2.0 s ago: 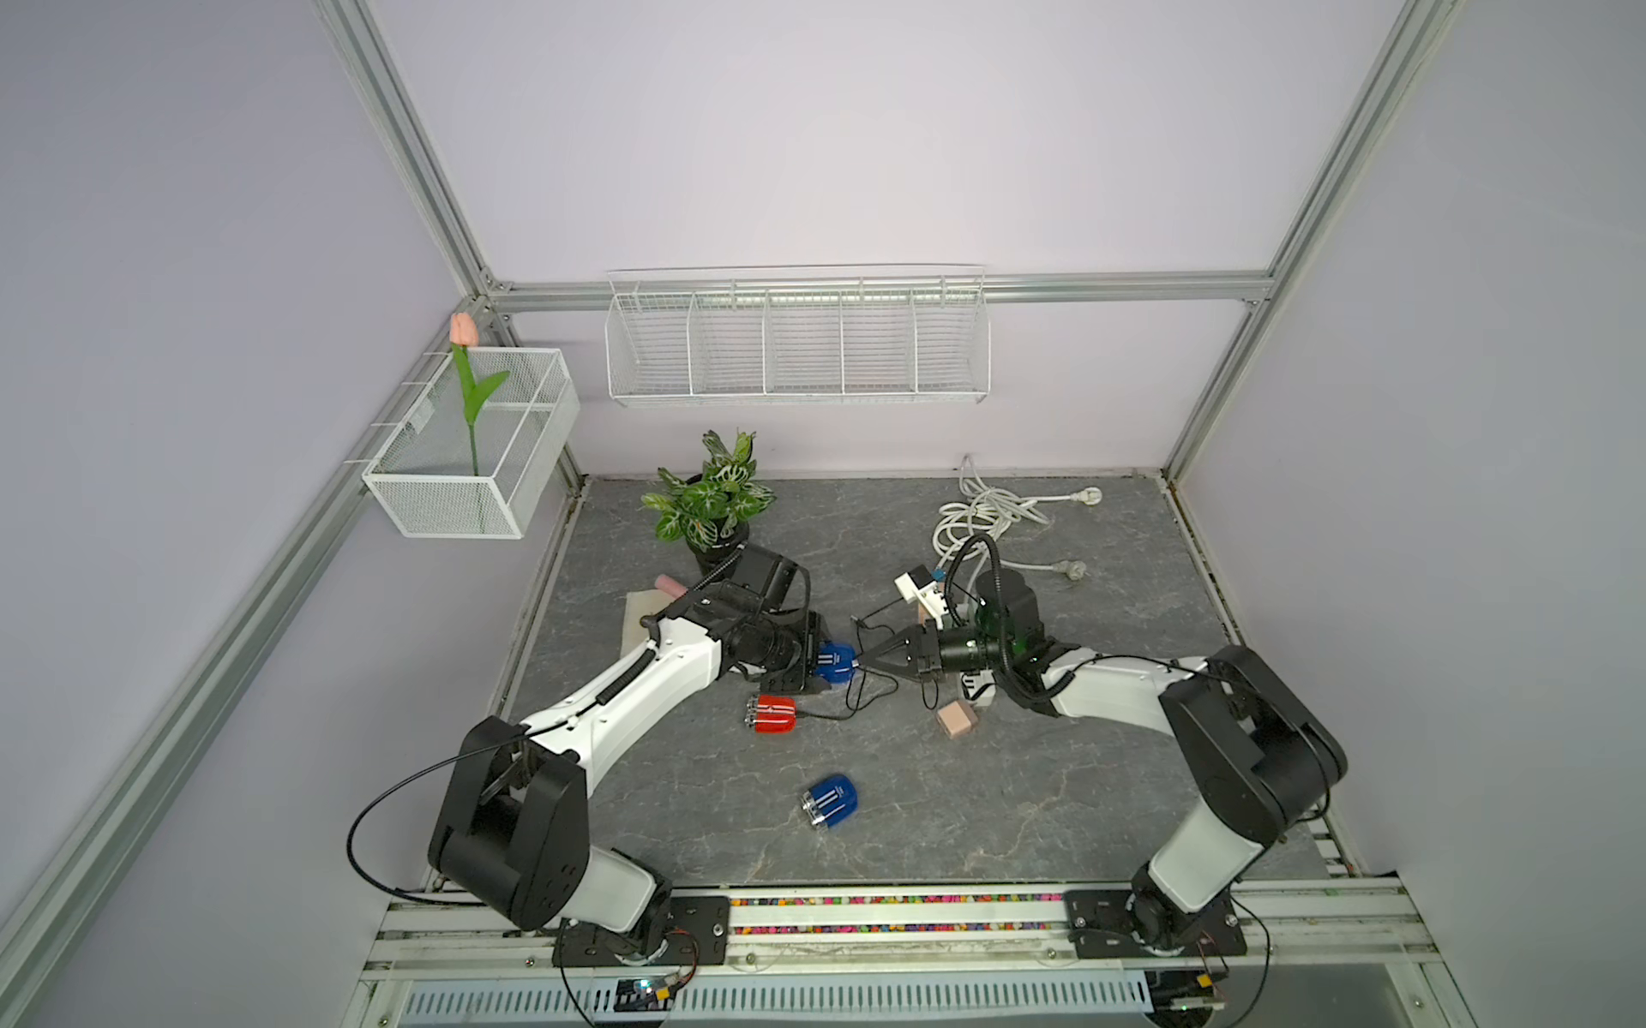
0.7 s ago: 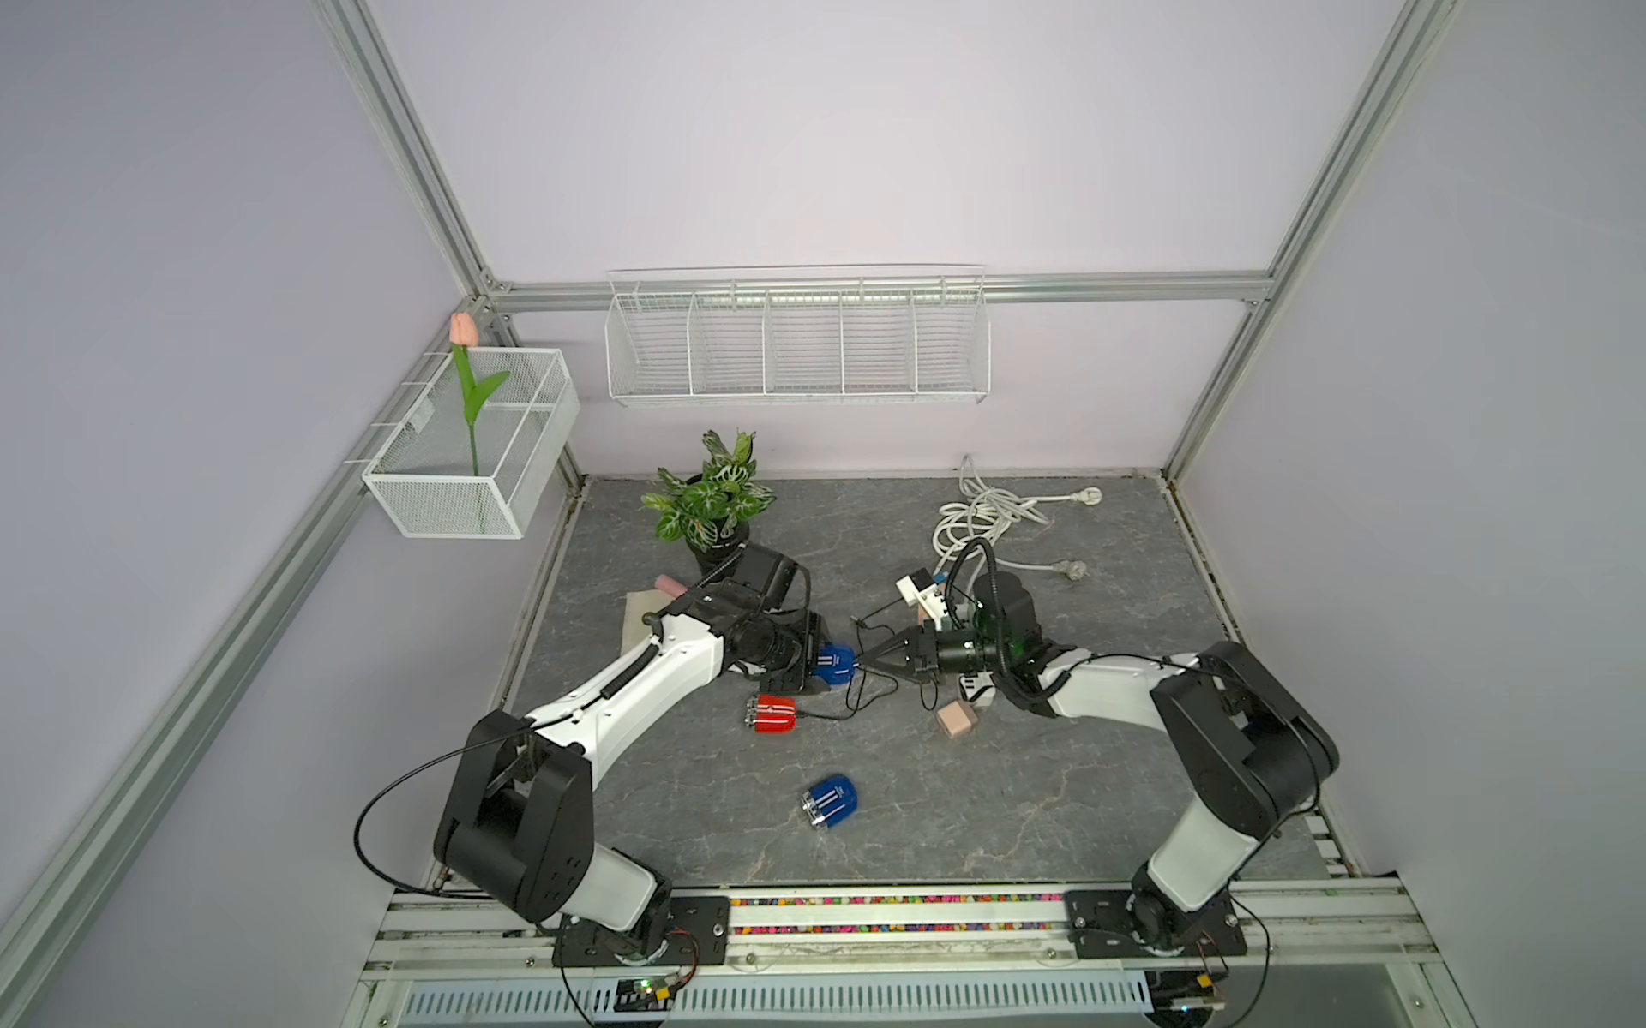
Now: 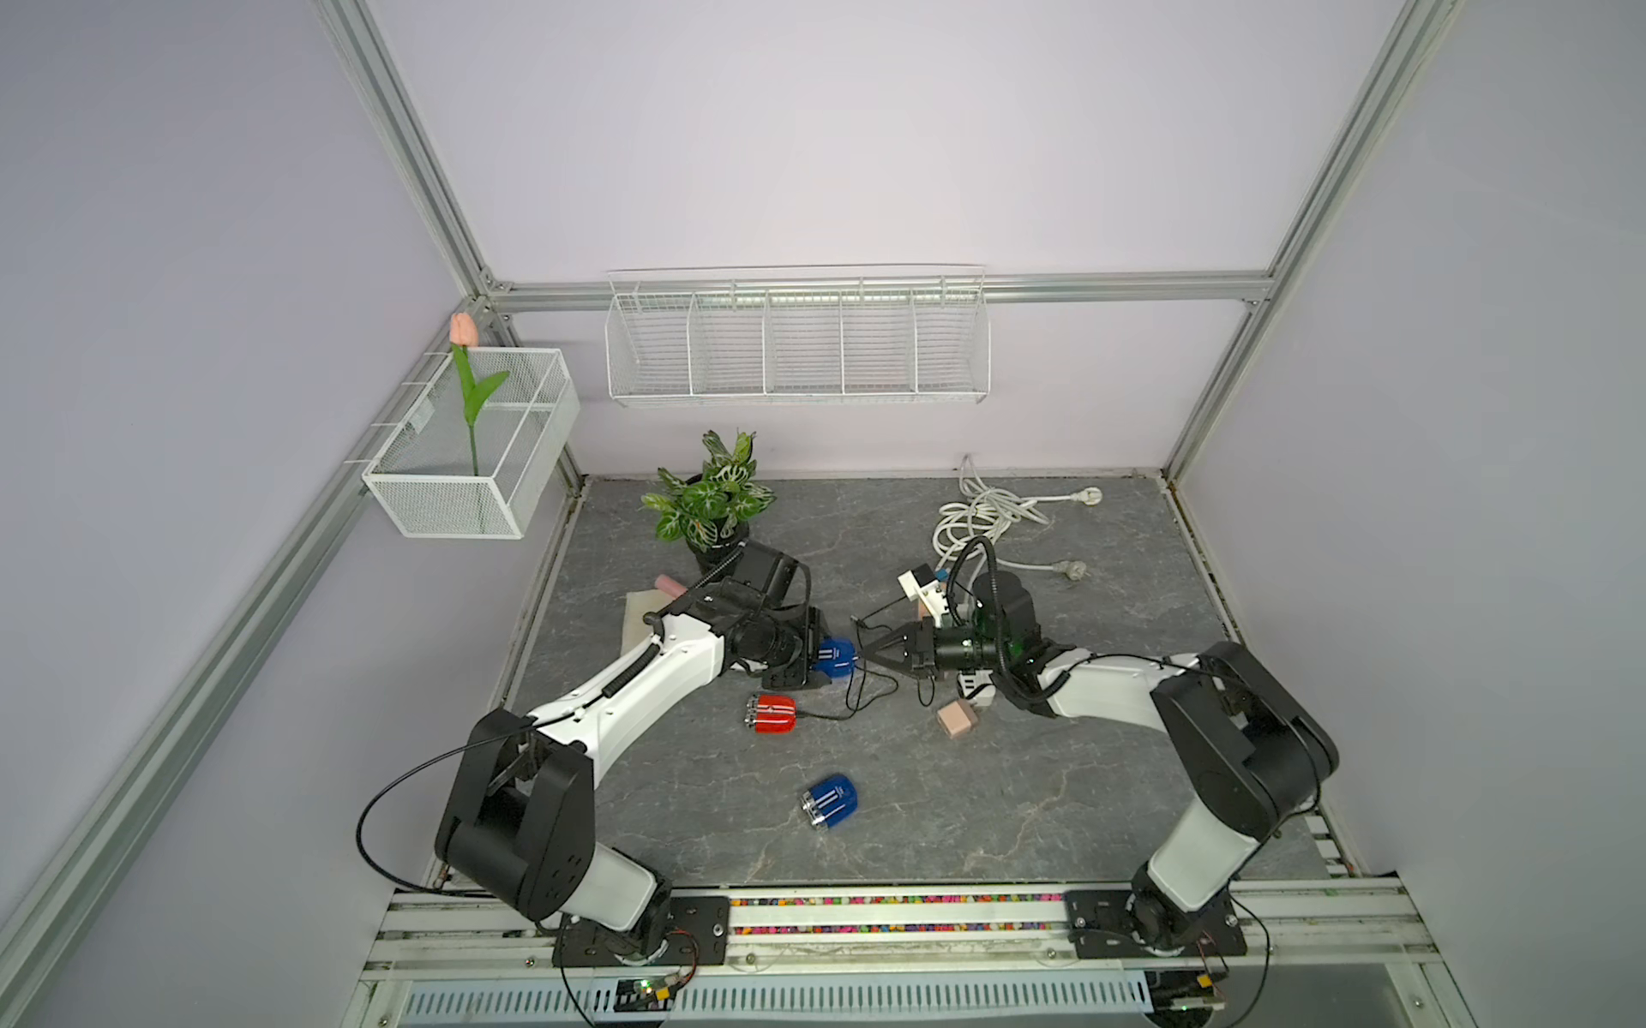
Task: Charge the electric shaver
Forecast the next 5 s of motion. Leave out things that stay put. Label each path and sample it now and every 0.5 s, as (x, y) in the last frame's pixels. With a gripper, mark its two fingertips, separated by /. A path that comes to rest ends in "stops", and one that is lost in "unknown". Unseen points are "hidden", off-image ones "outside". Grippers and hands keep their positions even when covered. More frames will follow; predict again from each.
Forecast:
blue electric shaver: (831, 658) (828, 650) (826, 641) stops
robot's left gripper: (830, 679)/(830, 641) (830, 673)/(830, 634) (829, 659)/(827, 621) stops
robot's right gripper: (862, 653)/(863, 653) (860, 646)/(861, 646) (858, 632)/(859, 633) (859, 624)/(860, 624) (856, 631)/(857, 631) (859, 625)/(860, 626) (874, 608)/(874, 608) (869, 618)/(869, 618) stops

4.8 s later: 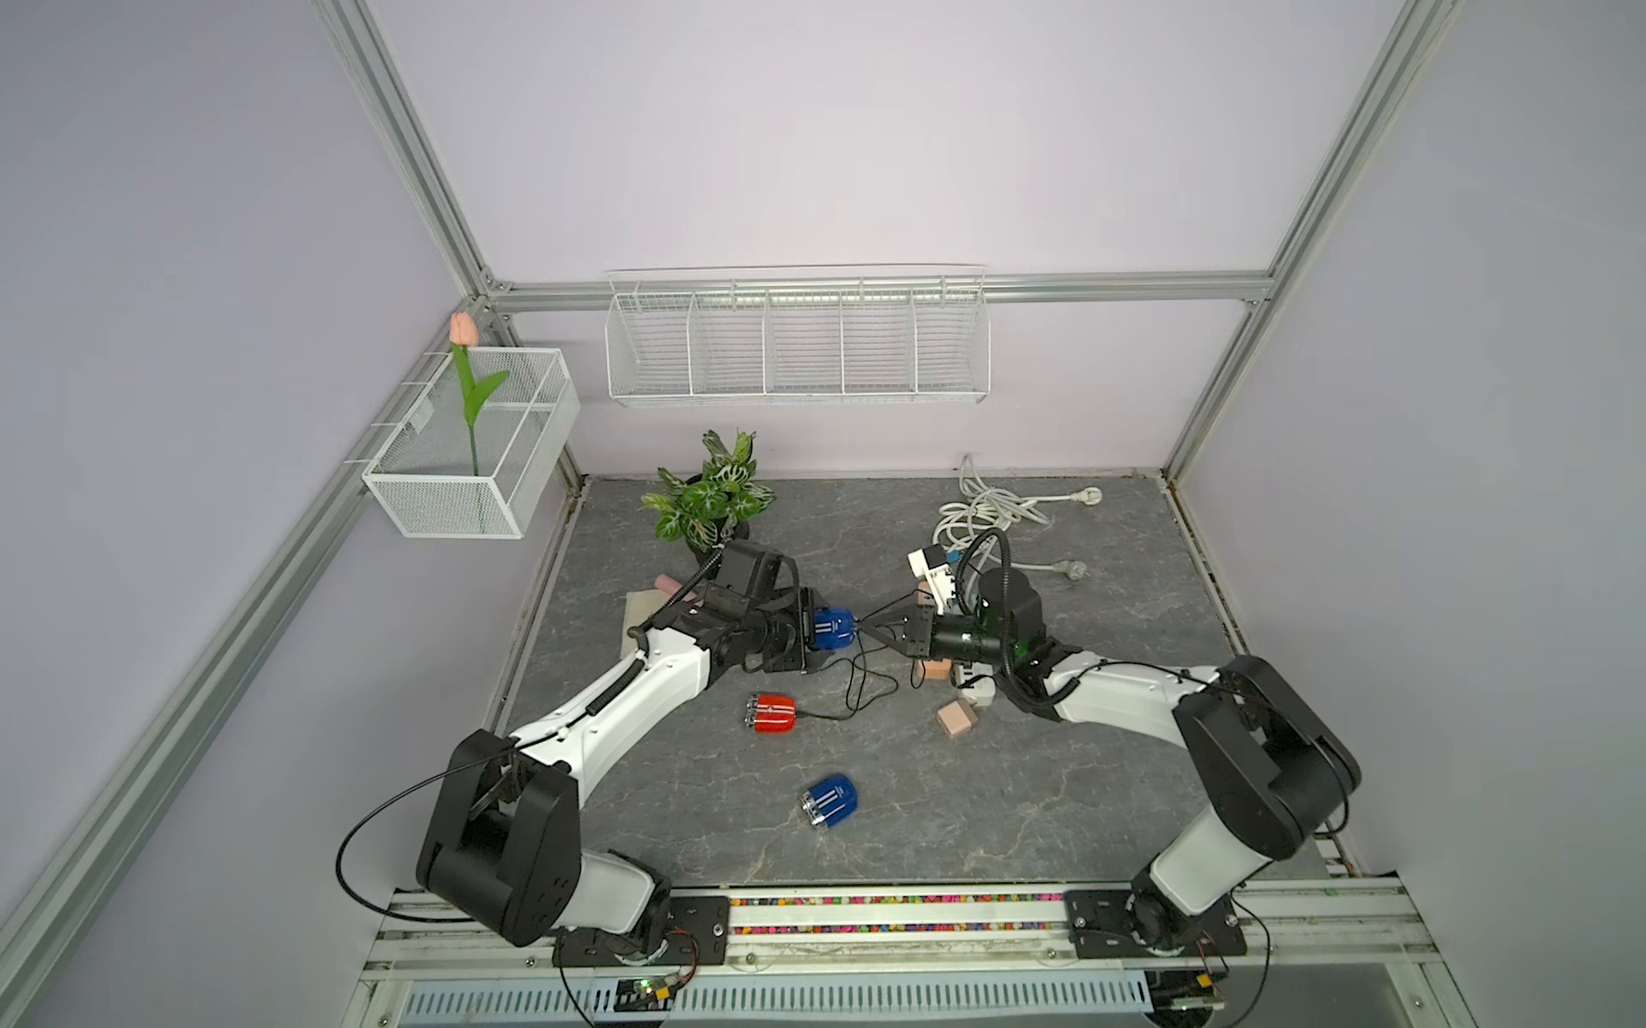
blue electric shaver: (828, 630) (826, 627) (826, 622) (826, 617) (832, 650) (833, 722) (826, 748) stops
black charging cable: (916, 653) (913, 650) (913, 645) (910, 640) (915, 662) (923, 700) stops
robot's left gripper: (831, 649)/(828, 611) (831, 647)/(828, 609) (831, 643)/(828, 604) (831, 639)/(828, 601) (837, 656)/(836, 617) (827, 745)/(832, 705) (818, 773)/(825, 735) (818, 774)/(826, 733) (818, 746)/(826, 697) (821, 636)/(829, 607) (835, 643)/(848, 614)
robot's right gripper: (863, 626)/(863, 626) (859, 623)/(860, 624) (857, 619)/(858, 619) (853, 614)/(854, 615) (873, 613)/(889, 620) (907, 600)/(928, 605) (908, 619)/(931, 625) (909, 621)/(931, 627) (912, 619)/(936, 623) (926, 581)/(954, 583) (931, 580)/(960, 581)

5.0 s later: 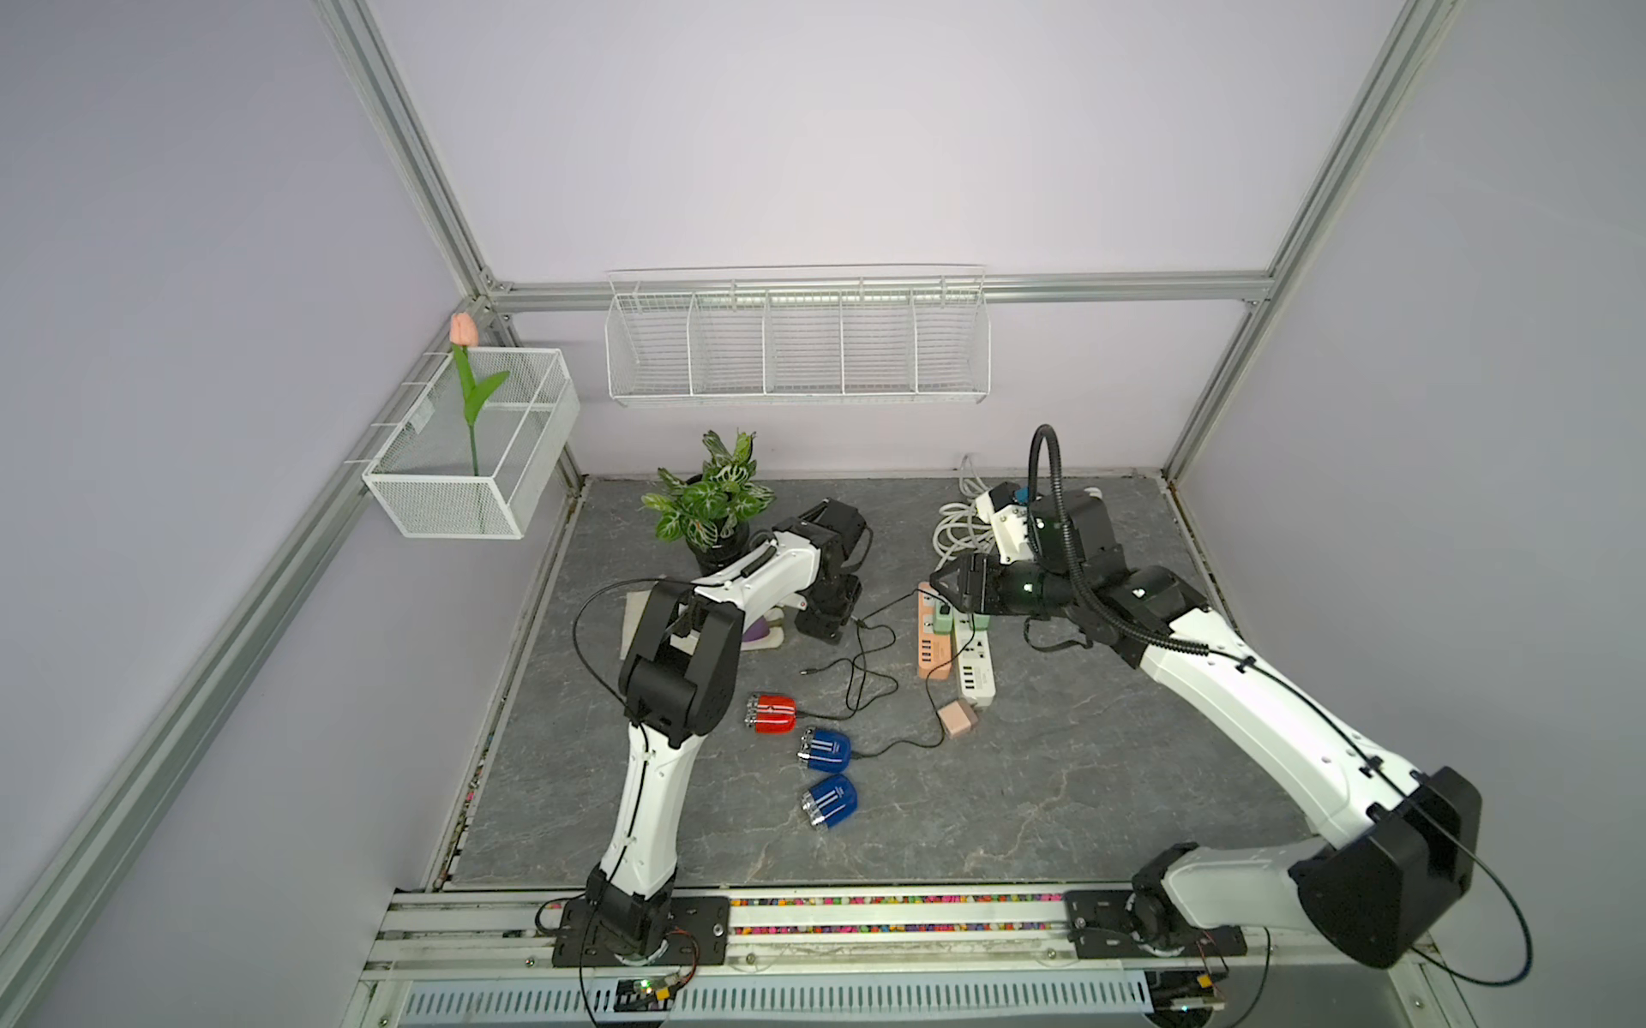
short black USB cable: (862, 648) (862, 648) (853, 650) (843, 617) (833, 581) (836, 591) (860, 590) (882, 587) (889, 590) (884, 598) (874, 607)
robot's left gripper: (835, 643)/(847, 614) (848, 636)/(859, 613) (859, 627)/(859, 625) (813, 565)/(814, 562) (814, 552)/(815, 549) (811, 550)/(811, 548) (822, 549)/(822, 546) (835, 543)/(847, 508) (878, 587)/(896, 548) (885, 609)/(903, 561) (900, 601)/(909, 578)
robot's right gripper: (931, 580)/(960, 581) (932, 587)/(960, 588) (931, 589)/(959, 592) (901, 576)/(923, 586) (848, 543)/(856, 570) (837, 539)/(842, 559) (838, 542)/(839, 545) (874, 576)/(875, 577) (883, 599)/(884, 599) stops

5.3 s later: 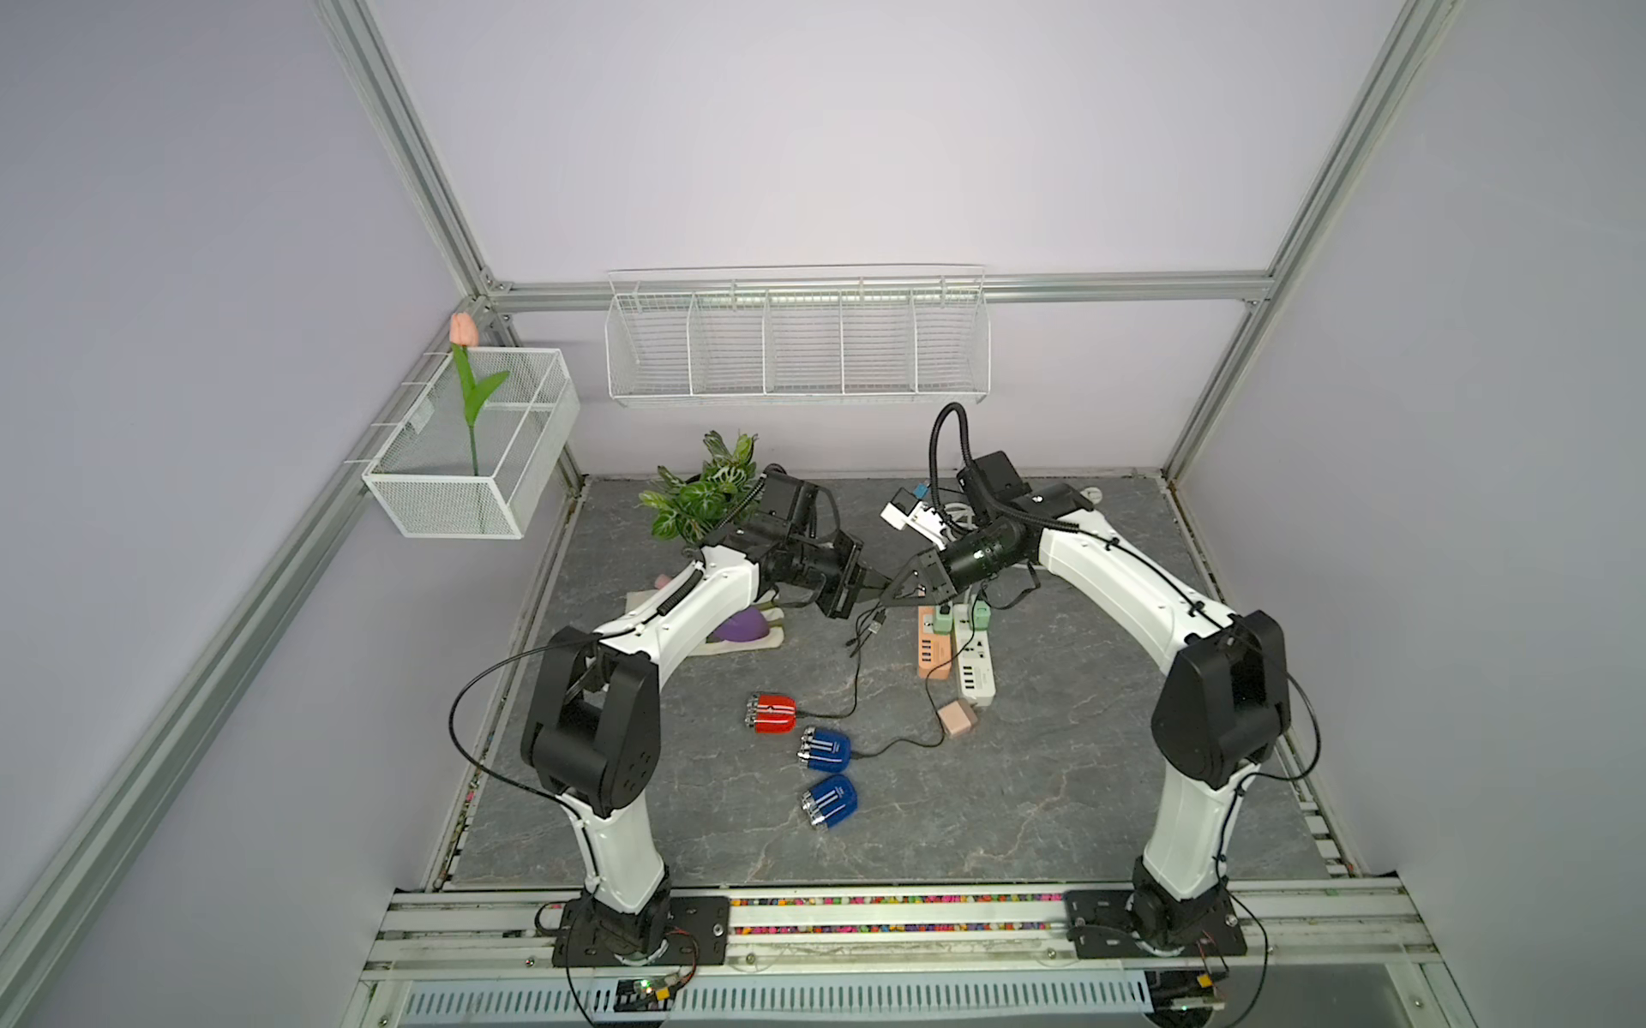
short black USB cable: (869, 612) (869, 589) (869, 571) (866, 570) (864, 569) (863, 571) (862, 573) (857, 574) (850, 575) (836, 588) (829, 599)
robot's left gripper: (902, 590)/(902, 590) (897, 565)/(897, 564) (885, 537)/(885, 536) (886, 532)/(886, 532) (886, 531)/(886, 531) (882, 541)/(882, 540) (887, 551)/(890, 507) (895, 542)/(897, 529) (896, 537)/(896, 535) (885, 544)/(885, 542) (876, 565)/(876, 562)
robot's right gripper: (883, 602)/(884, 602) (893, 606)/(903, 606) (917, 570)/(920, 590) (910, 536)/(904, 560) (900, 527)/(895, 538) (906, 522)/(905, 524) (904, 517)/(903, 519) (897, 524)/(896, 527) (897, 527)/(897, 529) (960, 529)/(961, 561) (969, 696)/(987, 736)

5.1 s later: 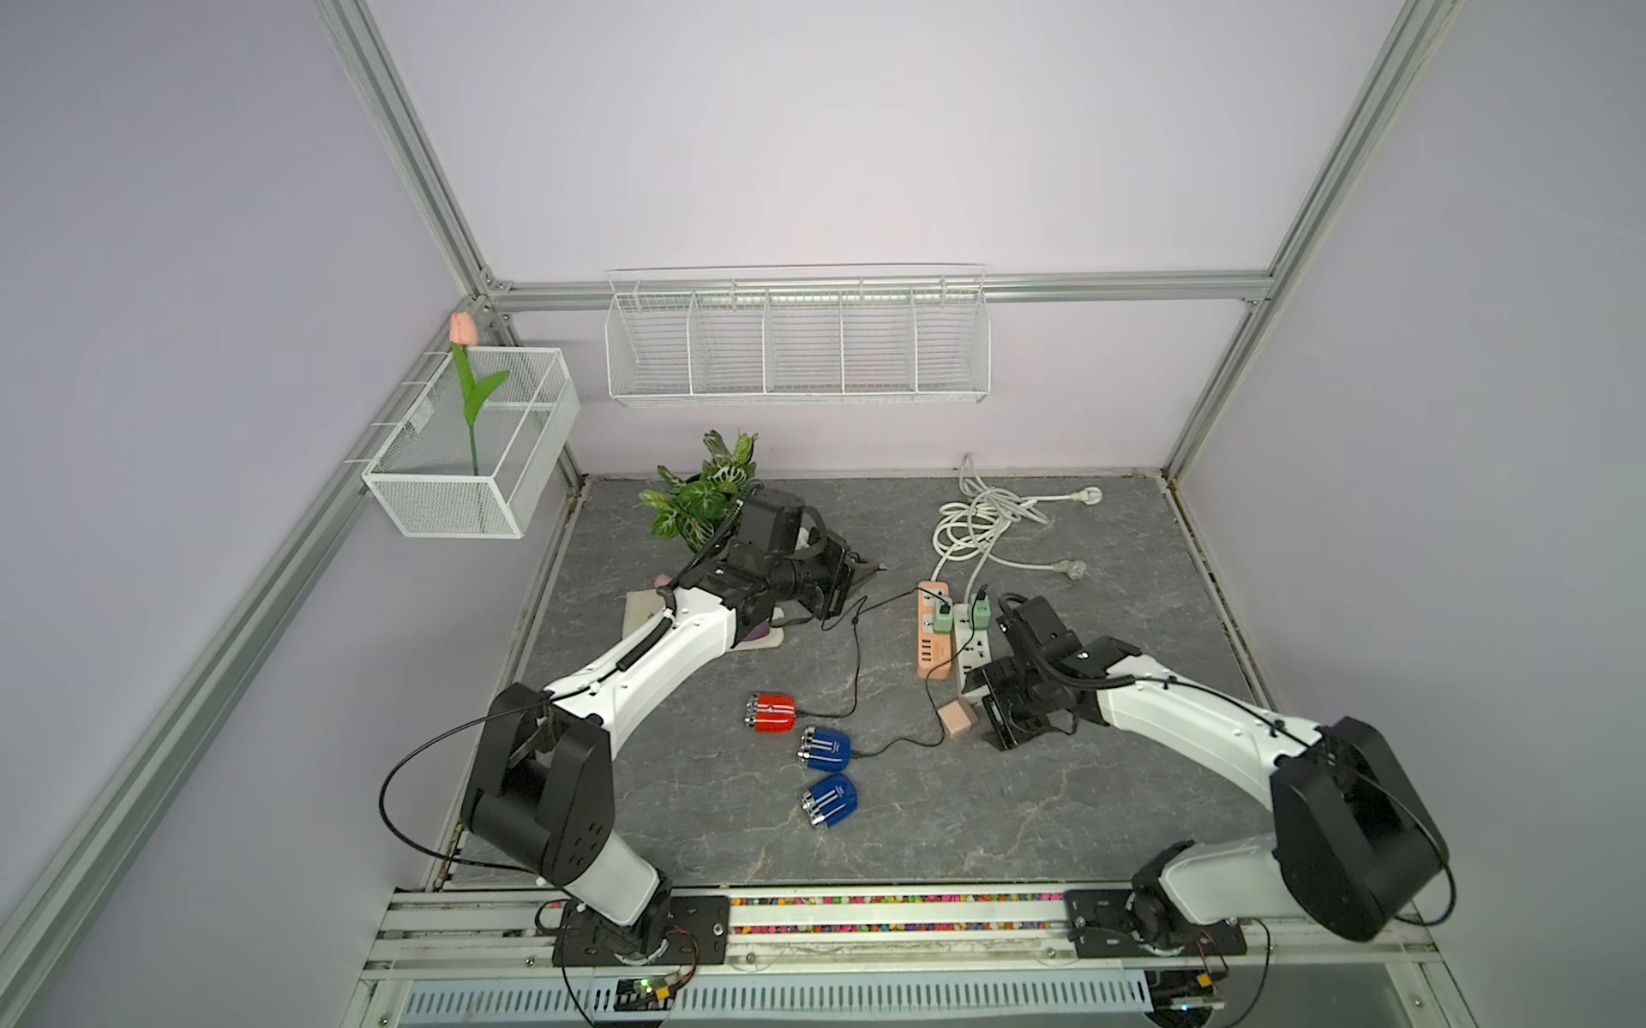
pink power adapter: (957, 720) (957, 720) (958, 676) (959, 633) (953, 588) (924, 544) (919, 542) (921, 539) (924, 536) (928, 538) (937, 546)
robot's left gripper: (874, 570)/(875, 567) (876, 573)/(877, 571) (875, 577)/(876, 575) (877, 575)/(878, 572) (887, 553)/(887, 550) (893, 554)/(894, 552) (895, 556)/(895, 554) (897, 555)/(897, 552) (907, 550)/(908, 548) stops
robot's right gripper: (966, 693)/(983, 735) (955, 691)/(972, 735) (956, 711)/(973, 749) (983, 690)/(993, 718) (950, 562)/(948, 586) (929, 529)/(925, 553) stops

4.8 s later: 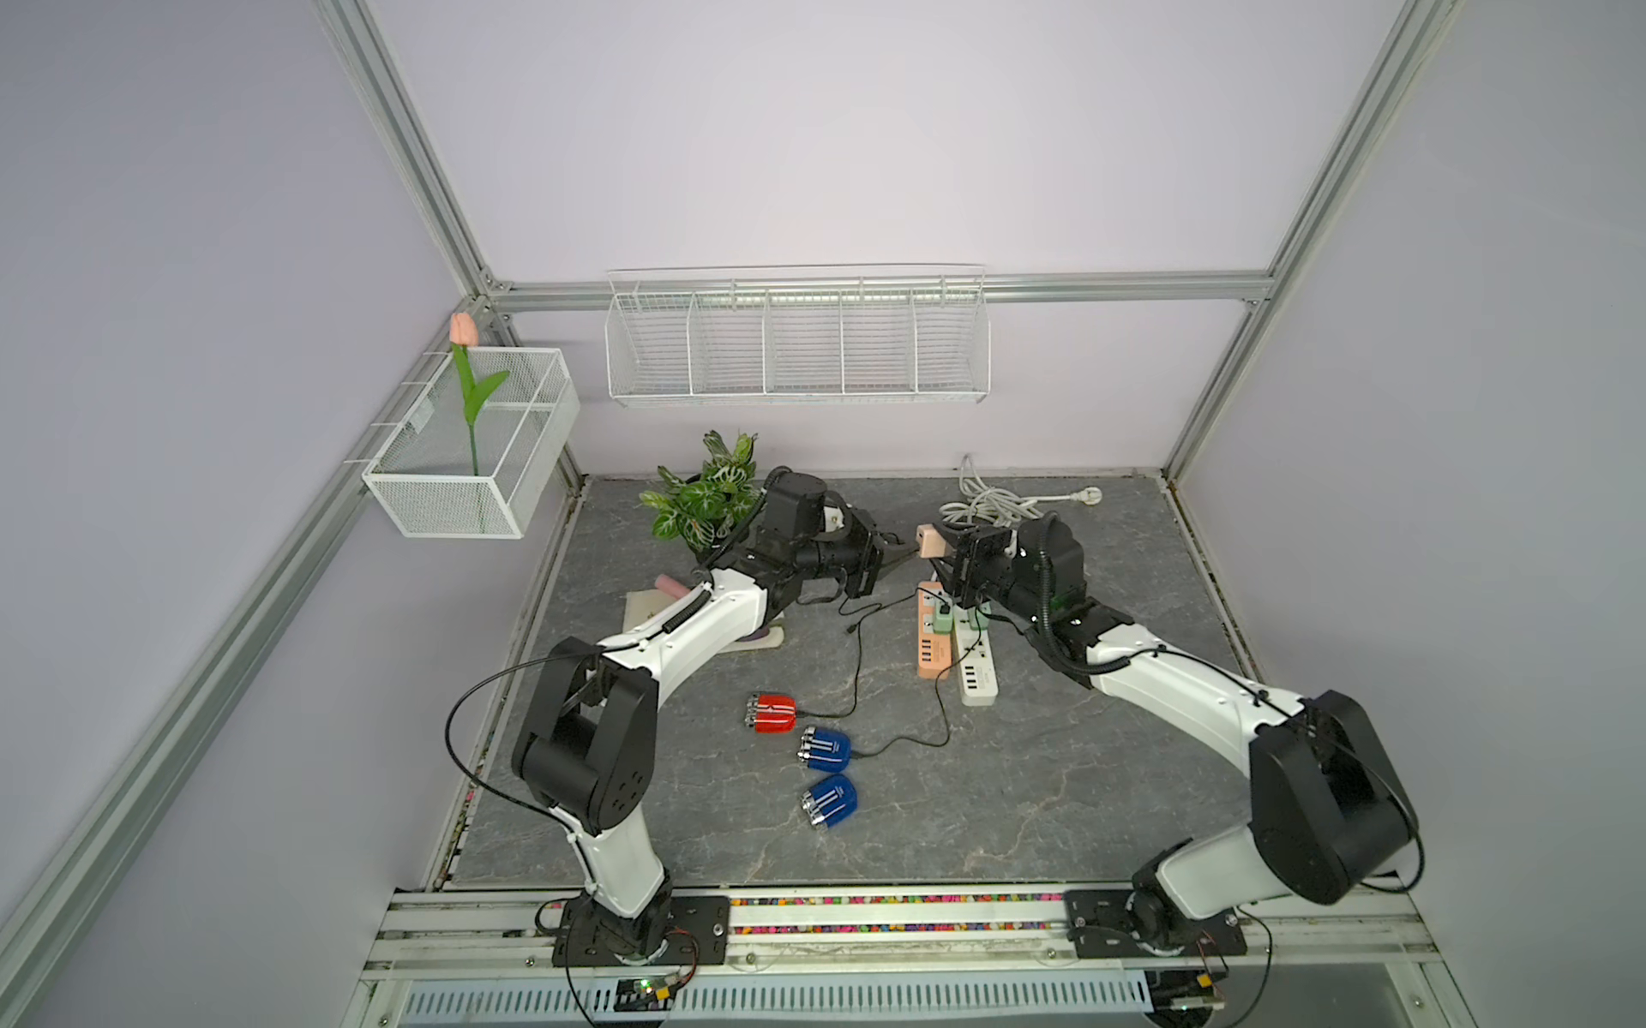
short black USB cable: (846, 583) (851, 596) (828, 576) (859, 576) (864, 571) (867, 573) (863, 571) (867, 581) (876, 599) (885, 617) (889, 617)
robot's left gripper: (918, 552)/(918, 550) (918, 578)/(932, 555) (881, 550)/(903, 538) (918, 552)/(944, 553) (932, 542)/(946, 543) (932, 555)/(946, 556) (932, 556)/(945, 557) (905, 539)/(917, 530) (909, 574)/(921, 563) stops
robot's right gripper: (932, 524)/(927, 550) (946, 536)/(942, 563) (953, 535)/(951, 564) (940, 542)/(939, 571) (939, 539)/(938, 568) (938, 538)/(936, 567) (938, 539)/(936, 568) (975, 539)/(1001, 546) (927, 592)/(956, 565) (912, 584)/(930, 566) (912, 580)/(928, 564)

